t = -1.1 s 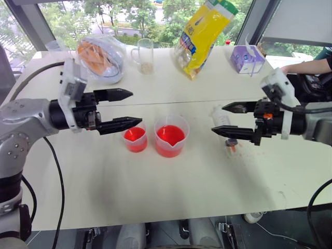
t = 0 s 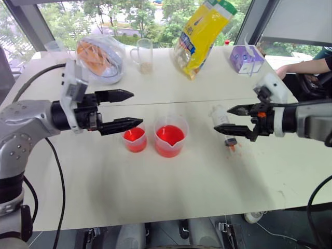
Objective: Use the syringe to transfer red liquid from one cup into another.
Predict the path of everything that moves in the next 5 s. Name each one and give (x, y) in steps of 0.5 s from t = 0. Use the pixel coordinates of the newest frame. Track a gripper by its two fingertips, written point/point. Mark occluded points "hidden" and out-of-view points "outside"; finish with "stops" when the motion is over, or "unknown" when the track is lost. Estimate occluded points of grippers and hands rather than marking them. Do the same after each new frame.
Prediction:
clear plastic syringe: (224, 128) (224, 128) (223, 123) (215, 90) (184, 73) (170, 107) (169, 116) (168, 117) (167, 118) stops
left gripper: (134, 95)/(143, 120) (141, 97)/(150, 123) (142, 98)/(152, 123) (141, 94)/(151, 119) (140, 85)/(149, 111) (144, 83)/(153, 109) (152, 82)/(162, 107) (155, 86)/(162, 103) (157, 89)/(162, 99) (159, 92)/(161, 95) (157, 87)/(160, 91)
right gripper: (213, 128)/(227, 110) (212, 126)/(228, 118) (210, 123)/(222, 116) (203, 89)/(214, 85) (171, 70)/(187, 65) (159, 107)/(173, 99) (158, 118)/(172, 106) (157, 120)/(171, 108) (156, 121)/(169, 109) stops

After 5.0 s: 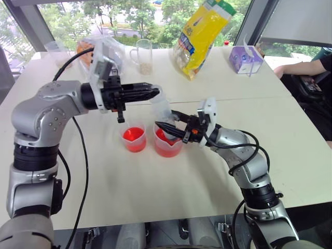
clear plastic syringe: (164, 117) (164, 116) (163, 113) (156, 92) (125, 62) (122, 86) (122, 91) (122, 93) (123, 93) (123, 91) (142, 82)
left gripper: (157, 87)/(160, 91) (156, 86)/(159, 90) (148, 77)/(154, 91) (122, 63)/(134, 86) (88, 28)/(105, 48) (96, 33)/(111, 51) (110, 48)/(115, 54) (110, 53)/(113, 58) (112, 56)/(118, 62) (111, 55)/(120, 66) (104, 52)/(119, 71)
right gripper: (155, 122)/(168, 110) (155, 122)/(168, 110) (153, 120)/(167, 108) (145, 99)/(160, 87) (110, 67)/(127, 57) (109, 95)/(125, 83) (111, 102)/(126, 90) (111, 103)/(125, 90) (110, 99)/(125, 86) (109, 94)/(124, 82) (127, 81)/(143, 72)

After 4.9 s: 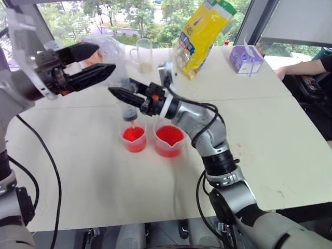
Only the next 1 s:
clear plastic syringe: (123, 87) (216, 59) (229, 126)
left gripper: (100, 47)/(116, 66) (121, 75)/(133, 94) (130, 86)/(141, 107)
right gripper: (108, 88)/(124, 77) (205, 54)/(219, 52) (219, 121)/(229, 116)

